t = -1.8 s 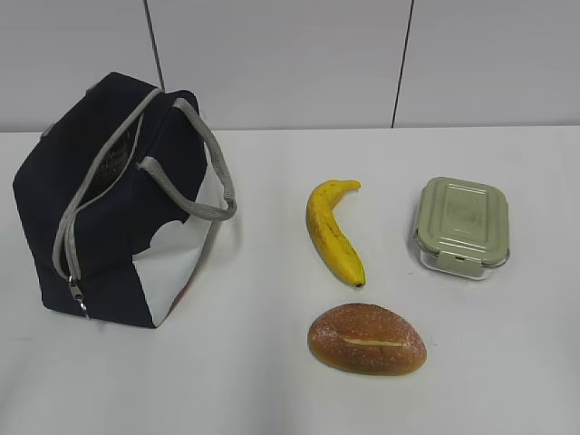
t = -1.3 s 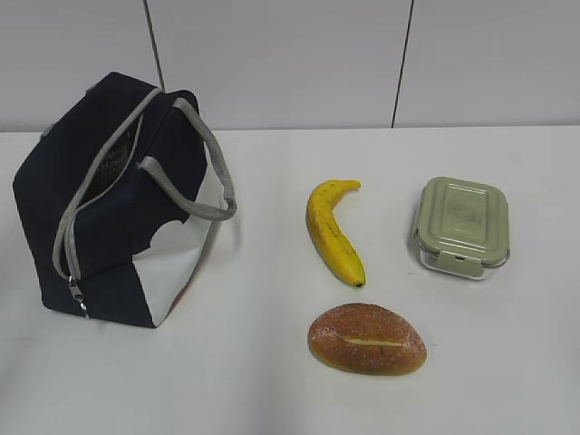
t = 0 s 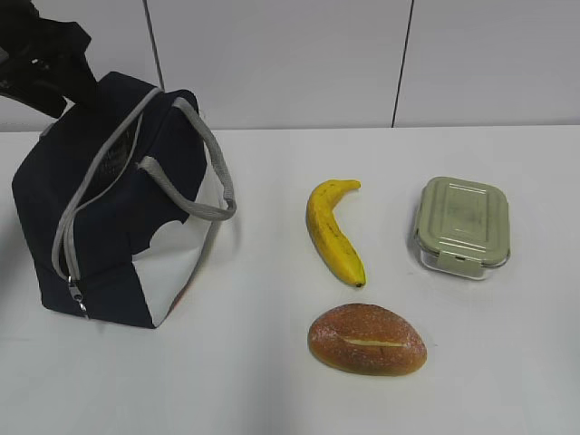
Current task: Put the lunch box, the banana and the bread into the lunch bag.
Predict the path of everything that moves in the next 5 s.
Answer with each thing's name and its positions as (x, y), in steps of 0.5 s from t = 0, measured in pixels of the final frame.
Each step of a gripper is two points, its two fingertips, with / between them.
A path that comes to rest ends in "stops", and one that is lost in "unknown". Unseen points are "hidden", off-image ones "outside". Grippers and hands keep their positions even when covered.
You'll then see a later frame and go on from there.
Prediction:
robot's left gripper: (68, 109)/(101, 106) (82, 121)/(99, 120) (95, 119)/(95, 119) (109, 114)/(109, 114) stops
robot's right gripper: outside outside outside outside outside outside outside (531, 174)/outside (520, 194)/(558, 213) (501, 206)/(530, 228) (486, 217)/(510, 239)

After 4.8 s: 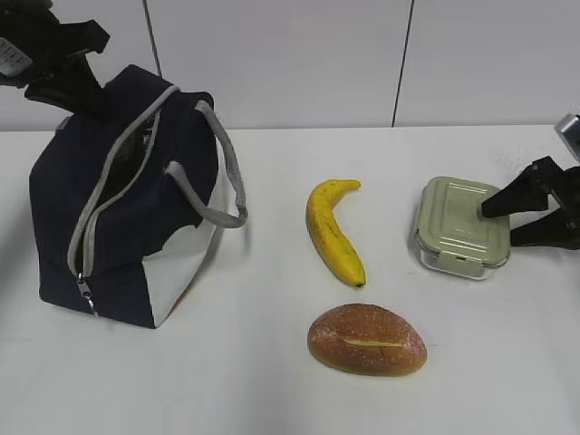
navy and white lunch bag: (131, 198) (131, 198) (131, 198) (138, 195) (148, 192) (150, 191) stops
green-lidded lunch box: (462, 227) (461, 227) (459, 222) (443, 177) (371, 104) (261, 87) (207, 124) (199, 145) (172, 180) (162, 204) (159, 212)
robot's left gripper: (110, 115)/(110, 115) (110, 115)/(110, 115) (110, 115)/(110, 115) (121, 108)/(121, 108) (136, 98)/(136, 98) (136, 99)/(136, 99) (139, 99)/(139, 99) (140, 101)/(140, 101) (138, 101)/(138, 101) (134, 106)/(134, 106) (134, 106)/(134, 106)
robot's right gripper: (488, 218)/(513, 240) (481, 223)/(500, 243) (480, 220)/(494, 235) (470, 167)/(484, 182) (400, 68)/(417, 90) (277, 62)/(300, 88) (242, 99)/(268, 119) (229, 118)/(259, 132) (169, 153)/(201, 165) (155, 173)/(193, 186) (192, 163)/(233, 159)

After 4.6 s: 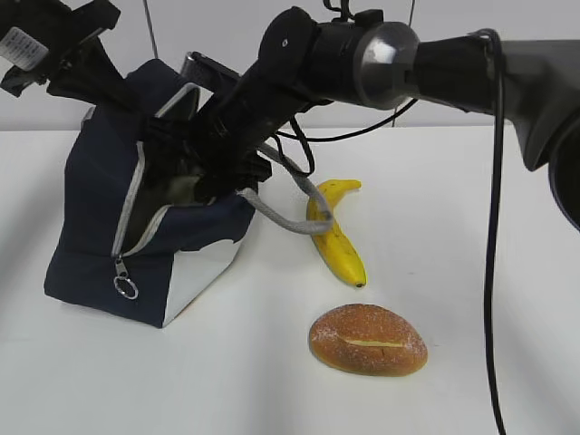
yellow banana: (332, 232) (332, 232) (332, 232) (332, 232) (332, 232) (332, 232) (335, 232) (346, 223) (344, 145) (265, 136) (196, 165)
robot's right gripper: (160, 177)/(200, 187) (194, 138)/(236, 134) (248, 51)/(294, 40) (379, 148)/(422, 131) (335, 200)/(372, 186) (312, 222)/(346, 210) (307, 222)/(333, 215) (320, 215)/(339, 208) (327, 137)/(349, 130) (226, 99)/(252, 96) (169, 165)/(195, 165)

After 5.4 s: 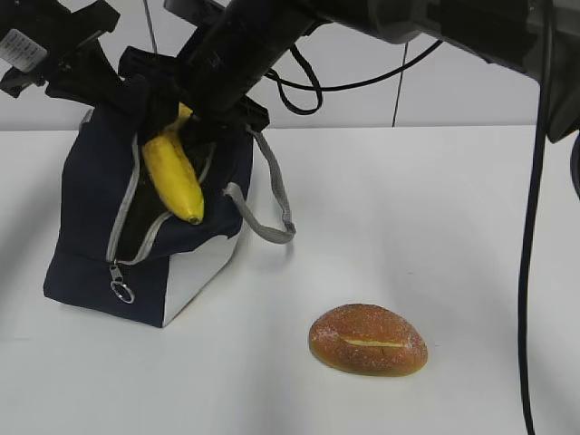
yellow banana: (172, 165) (158, 186) (147, 201) (147, 201) (147, 201) (147, 201) (147, 201) (147, 201) (147, 201) (147, 204) (148, 209)
brown bread roll: (367, 340) (367, 340) (367, 340) (367, 340) (367, 340) (367, 340) (367, 340) (369, 345) (343, 267) (285, 201) (223, 186)
robot's right gripper: (155, 129)/(182, 138) (153, 131)/(196, 144) (199, 106)/(241, 107) (263, 112)/(304, 101) (376, 271)/(410, 242) (400, 319)/(420, 279) (376, 328)/(389, 274) (366, 359)/(375, 317) (361, 299)/(367, 274) (277, 143)/(294, 127) (184, 155)/(208, 151)

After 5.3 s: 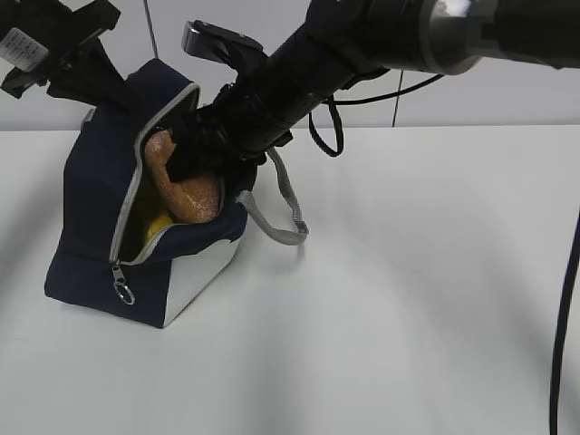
navy and white lunch bag: (153, 195) (152, 195) (151, 195) (151, 195) (151, 195) (160, 189) (200, 171) (258, 151) (281, 156) (285, 160) (298, 160)
yellow banana: (149, 212) (146, 207) (147, 203) (147, 202) (147, 202) (158, 198) hidden hidden hidden hidden (294, 177)
brown bread roll: (183, 177) (179, 174) (191, 167) (193, 166) (193, 166) (194, 164) (221, 149) (264, 129) hidden hidden (307, 140)
robot's left gripper: (135, 107)/(135, 107) (135, 107)/(135, 107) (135, 108)/(135, 108) (135, 109)/(135, 109) (135, 109)/(135, 109) (140, 106)/(140, 106) (203, 67)/(203, 67) (252, 68)/(252, 68) (254, 99)/(254, 99) (247, 114)/(256, 106) (188, 69)/(211, 47)
robot's right gripper: (183, 169)/(209, 166) (159, 144)/(203, 143) (177, 127)/(215, 119) (257, 111)/(295, 114) (234, 147)/(262, 156) (243, 158)/(244, 158) (277, 84)/(277, 85) (316, 74)/(316, 74) (311, 101)/(311, 101) (305, 99)/(319, 100) (326, 36)/(370, 33)

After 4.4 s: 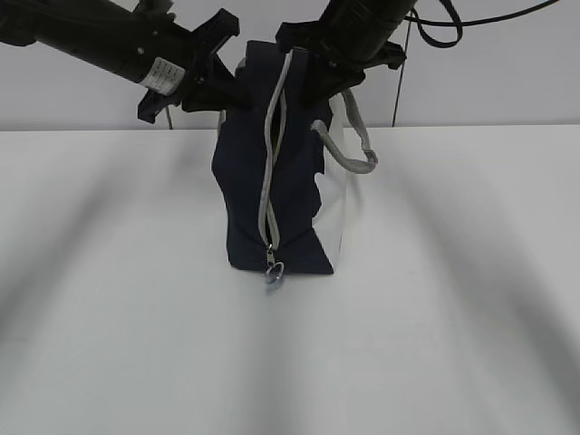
navy and white lunch bag: (281, 160) (294, 160) (303, 160) stops
robot's left gripper: (251, 106)/(253, 105) (212, 94)/(234, 73) (126, 70)/(155, 55) (107, 60)/(137, 46) (103, 65)/(134, 52) (121, 103)/(150, 91) (130, 118)/(159, 108) stops
robot's right gripper: (311, 100)/(315, 100) (310, 55)/(351, 55) (360, 52)/(408, 32) (362, 148)/(408, 121) (368, 148)/(418, 127) (363, 194)/(411, 170) (309, 257)/(342, 234) (291, 280)/(317, 258) (279, 268)/(297, 252) (281, 263)/(288, 256) (282, 259)/(282, 259)

